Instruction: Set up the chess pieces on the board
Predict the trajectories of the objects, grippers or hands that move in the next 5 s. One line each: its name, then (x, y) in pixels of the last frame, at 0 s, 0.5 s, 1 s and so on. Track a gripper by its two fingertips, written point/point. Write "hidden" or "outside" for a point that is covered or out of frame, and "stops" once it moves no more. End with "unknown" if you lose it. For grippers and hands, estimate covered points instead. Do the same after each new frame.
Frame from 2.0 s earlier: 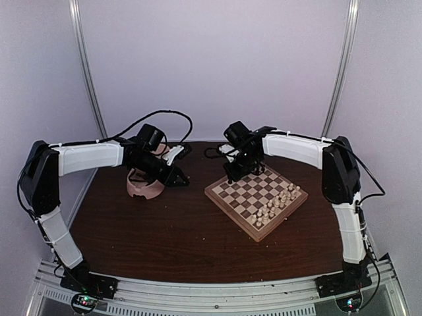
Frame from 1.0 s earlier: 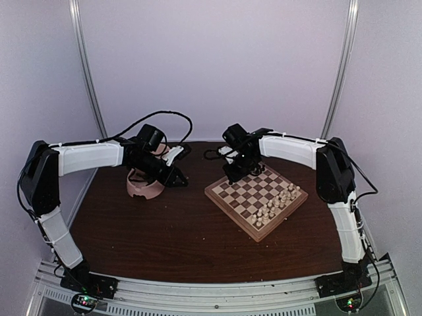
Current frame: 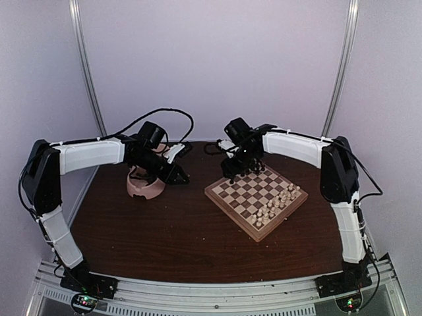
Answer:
dark chess pawn: (188, 177) (190, 169) (191, 162) (192, 158) (198, 163) (220, 178) hidden hidden (199, 236) (176, 251) (154, 259)
robot's left gripper: (187, 182)/(188, 182) (187, 181)/(188, 182) (190, 169)/(192, 169) (191, 159)/(193, 158) (197, 176)/(199, 175) (221, 184)/(223, 182) (231, 190)/(233, 188) (233, 195)/(234, 193) (234, 195)/(236, 191) (216, 195)/(222, 193) (140, 223)/(164, 227)
robot's right gripper: (226, 175)/(237, 169) (230, 171)/(241, 164) (229, 163)/(241, 157) (247, 159)/(261, 156) (244, 166)/(257, 163) (228, 197)/(241, 184) (225, 201)/(234, 183) (224, 200)/(229, 189) (230, 194)/(232, 189) (235, 196)/(238, 191) (240, 198)/(252, 187)

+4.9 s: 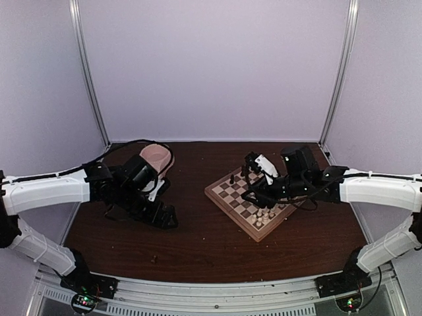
dark chess pawn: (154, 259) hidden hidden hidden hidden hidden hidden (201, 170) stops
robot's left gripper: (154, 218)/(177, 224) (121, 240)/(140, 243) (137, 241)/(154, 246) (156, 231)/(166, 234) (161, 229)/(169, 231) (166, 227)/(170, 228) (175, 212)/(179, 213) (198, 172)/(200, 170) (203, 166)/(204, 162) stops
robot's right gripper: (242, 197)/(249, 189) (243, 195)/(261, 183) (242, 196)/(258, 183) (239, 198)/(254, 188) (239, 199)/(253, 189) (239, 202)/(251, 192) (234, 204)/(245, 195) (218, 178)/(228, 173) (209, 176)/(218, 173) (201, 169)/(209, 167) (200, 169)/(204, 167)

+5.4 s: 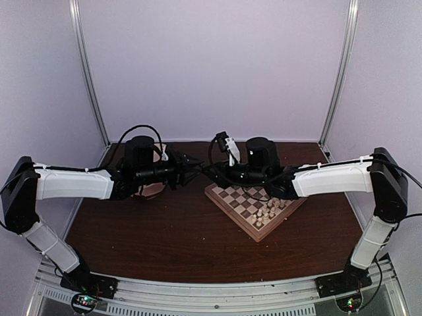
dark chess pawn: (202, 168) (237, 167) (248, 180) (256, 190) (259, 193) (259, 194) (259, 194) (259, 194) (259, 193) (258, 193) (254, 175)
robot's left gripper: (200, 170)/(203, 160) (186, 174)/(193, 161) (168, 169)/(180, 164) (158, 172)/(172, 169) (158, 172)/(172, 169) (156, 170)/(170, 168) (153, 167)/(168, 166) (152, 167)/(168, 166) (151, 169)/(167, 168) (150, 168)/(165, 168) (149, 166)/(163, 166)
robot's right gripper: (203, 170)/(205, 169) (238, 170)/(240, 170) (254, 183)/(256, 183) (259, 192)/(261, 191) (259, 193)/(263, 193) (259, 192)/(267, 190) (257, 189)/(265, 186) (258, 192)/(264, 189) (258, 193)/(262, 191) (258, 192)/(260, 190) (254, 172)/(256, 171)

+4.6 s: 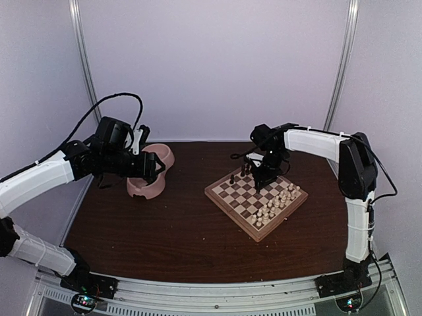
dark chess pawn: (258, 191) (253, 173) stops
robot's left gripper: (149, 167)/(164, 167) (148, 166)/(163, 166) (147, 165)/(162, 165) (146, 166)/(161, 166) (146, 166)/(161, 166) (145, 166)/(160, 167) (135, 168)/(144, 168) (140, 176)/(144, 174) (137, 177)/(143, 173) (139, 178)/(145, 173) (141, 171)/(143, 170)
robot's right gripper: (257, 189)/(260, 187) (253, 170)/(255, 169) (253, 171)/(255, 170) (252, 173)/(254, 172) (251, 171)/(254, 169) (251, 172)/(255, 170) (256, 167)/(263, 163) (258, 170)/(265, 166) (257, 168)/(263, 164) stops

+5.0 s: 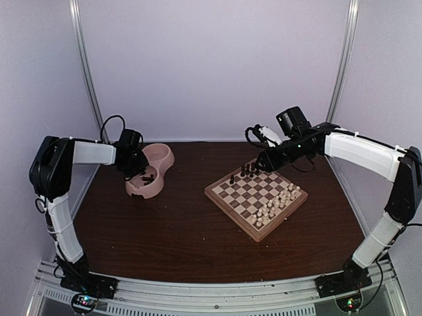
tall dark chess piece: (143, 171) (160, 158) (206, 177) (225, 191) (230, 196) (228, 197) (227, 197) (226, 197) (226, 197) (226, 197) (228, 190)
robot's left gripper: (141, 169)/(143, 167) (159, 151)/(161, 151) (211, 167)/(213, 169) (232, 190)/(234, 192) (231, 192)/(235, 196) (227, 197)/(232, 202) (223, 194)/(229, 200) (204, 192)/(212, 200) (166, 177)/(178, 182) (149, 181)/(161, 184) (147, 182)/(159, 185)
robot's right gripper: (255, 166)/(261, 164) (242, 162)/(248, 160) (241, 171)/(246, 169) (258, 170)/(263, 168) (256, 174)/(262, 172) (250, 185)/(256, 184) (240, 188)/(248, 186) (229, 188)/(238, 184) (223, 193)/(230, 189) (224, 196)/(228, 193) (228, 190)/(230, 189)

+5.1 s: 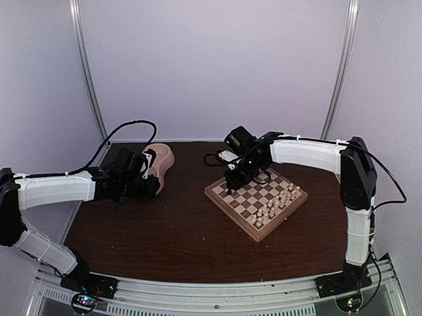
tall dark chess piece: (229, 189) (241, 163) (239, 167) (237, 172) (237, 174) stops
robot's left gripper: (147, 182)/(159, 185) (147, 181)/(159, 184) (145, 180)/(157, 183) (144, 181)/(156, 184) (144, 180)/(156, 183) (143, 181)/(156, 184) (143, 179)/(155, 182) (137, 171)/(149, 172) (142, 177)/(151, 178) (135, 176)/(144, 174) (140, 181)/(148, 175)
robot's right gripper: (230, 186)/(232, 185) (241, 161)/(243, 159) (238, 165)/(240, 164) (237, 169)/(239, 168) (237, 172)/(239, 170) (235, 173)/(240, 170) (233, 160)/(238, 157) (255, 165)/(261, 162) (266, 176)/(272, 172) stops

